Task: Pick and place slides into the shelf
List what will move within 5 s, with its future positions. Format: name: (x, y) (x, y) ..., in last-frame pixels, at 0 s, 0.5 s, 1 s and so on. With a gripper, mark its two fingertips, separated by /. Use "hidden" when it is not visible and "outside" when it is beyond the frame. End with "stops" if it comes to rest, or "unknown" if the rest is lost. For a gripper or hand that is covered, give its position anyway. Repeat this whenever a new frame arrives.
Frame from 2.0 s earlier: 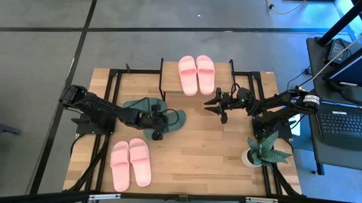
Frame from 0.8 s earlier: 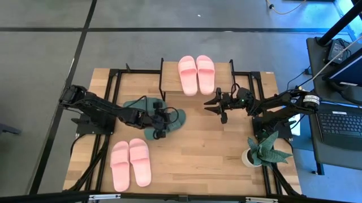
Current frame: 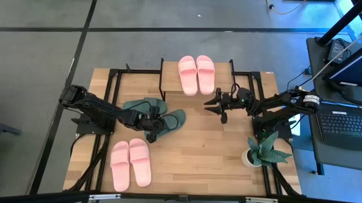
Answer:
robot's left gripper: (163, 120)/(162, 126) (163, 120)/(162, 126) (163, 123)/(162, 129) (159, 127)/(159, 134) (153, 129)/(152, 135) (150, 130)/(148, 136) (149, 130)/(147, 136) (149, 129)/(148, 135) (149, 129)/(148, 135) (148, 132)/(146, 138) (148, 132)/(146, 138)
robot's right gripper: (204, 108)/(204, 104) (204, 108)/(204, 104) (204, 108)/(204, 105) (193, 117)/(192, 113) (182, 123)/(182, 118) (164, 131)/(164, 127) (163, 129)/(163, 125) (163, 135)/(163, 125) (161, 135)/(162, 125) (161, 135)/(162, 124) (166, 134)/(168, 124)

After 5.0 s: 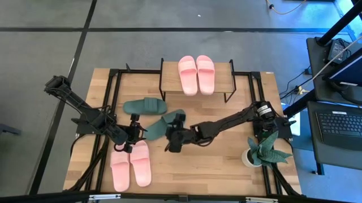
dark green slide: (165, 125) (165, 125) (168, 124) (170, 123) (177, 127) (190, 128) (204, 118) (211, 113) stops
robot's right gripper: (166, 134)/(168, 124) (167, 132)/(170, 123) (173, 125)/(176, 118) (175, 118)/(175, 118) (178, 121)/(178, 121) (192, 120)/(192, 120) (210, 111)/(210, 111) (215, 107)/(215, 107) (216, 106)/(216, 105) (215, 108)/(217, 104) (214, 110)/(217, 103)

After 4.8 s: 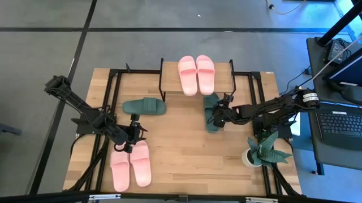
dark green slide: (212, 113) (212, 113) (212, 113) (212, 113) (212, 113) (213, 108) (212, 98) (212, 93) stops
robot's right gripper: (214, 109)/(217, 103) (214, 112)/(216, 104) (210, 114)/(213, 106) (207, 137)/(207, 129) (209, 145)/(209, 137) (208, 137)/(209, 129) (207, 123)/(209, 116) (208, 118)/(210, 111) (198, 120)/(200, 113) (183, 115)/(184, 107) (181, 115)/(182, 106)

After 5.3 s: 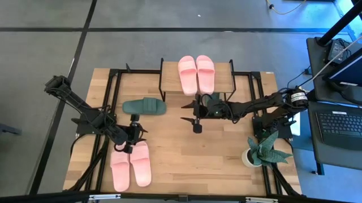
dark green slide: (144, 106) (144, 106) (144, 106) (144, 106) (146, 108) (147, 109) (148, 107) (149, 109) (156, 116) (170, 119) (179, 124)
robot's left gripper: (148, 132)/(147, 139) (147, 110)/(149, 116) (142, 106)/(147, 109) (140, 106)/(145, 108) (146, 108)/(151, 109) (149, 109)/(152, 110) (152, 110)/(152, 110) (152, 112)/(152, 112) (164, 119)/(164, 119) (175, 123)/(175, 123) (182, 126)/(182, 127)
robot's right gripper: (181, 118)/(181, 108) (180, 117)/(181, 108) (181, 117)/(181, 108) (182, 120)/(183, 111) (183, 123)/(183, 114) (184, 123)/(184, 114) (184, 124)/(184, 114) (184, 124)/(184, 115) (186, 124)/(185, 115) (189, 125)/(189, 116) (195, 129)/(194, 120)

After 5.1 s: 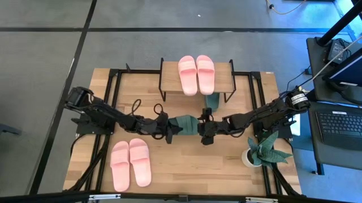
dark green slide: (180, 125) (182, 126) (179, 125) (177, 124) (177, 126) (177, 128) (178, 129) (178, 129) (177, 129) (176, 129) (173, 132)
robot's left gripper: (183, 127)/(183, 127) (184, 128)/(185, 129) (184, 127)/(185, 129) (182, 124)/(184, 127) (181, 124)/(184, 128) (180, 126)/(183, 130) (180, 128)/(181, 134) (165, 119)/(169, 125) (160, 106)/(165, 111) (160, 108)/(165, 114) (159, 113)/(164, 118)
robot's right gripper: (195, 129)/(195, 121) (196, 130)/(196, 121) (196, 130)/(196, 122) (205, 128)/(205, 120) (204, 126)/(205, 118) (203, 126)/(205, 117) (200, 127)/(201, 118) (190, 142)/(190, 133) (185, 157)/(184, 149) (188, 154)/(188, 147) (187, 142)/(189, 135)

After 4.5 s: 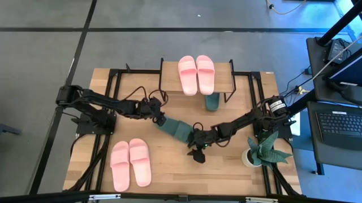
dark green slide: (176, 129) (173, 132) (169, 136) (168, 138) (168, 138) (168, 139) (170, 138) (173, 137) (183, 129) (192, 121) (193, 114)
robot's left gripper: (160, 108)/(165, 114) (159, 113)/(164, 118) (162, 120)/(166, 125) (164, 126)/(168, 132) (165, 126)/(167, 134) (161, 128)/(163, 137) (160, 130)/(162, 139) (160, 129)/(162, 138) (159, 128)/(161, 137) (150, 121)/(150, 130) (148, 118)/(148, 127)
robot's right gripper: (188, 154)/(188, 147) (187, 142)/(189, 135) (183, 133)/(185, 125) (181, 127)/(183, 119) (177, 128)/(178, 119) (169, 136)/(171, 127) (171, 138)/(173, 130) (175, 130)/(175, 128) (189, 118)/(189, 118) (193, 111)/(193, 111) (198, 99)/(198, 99)

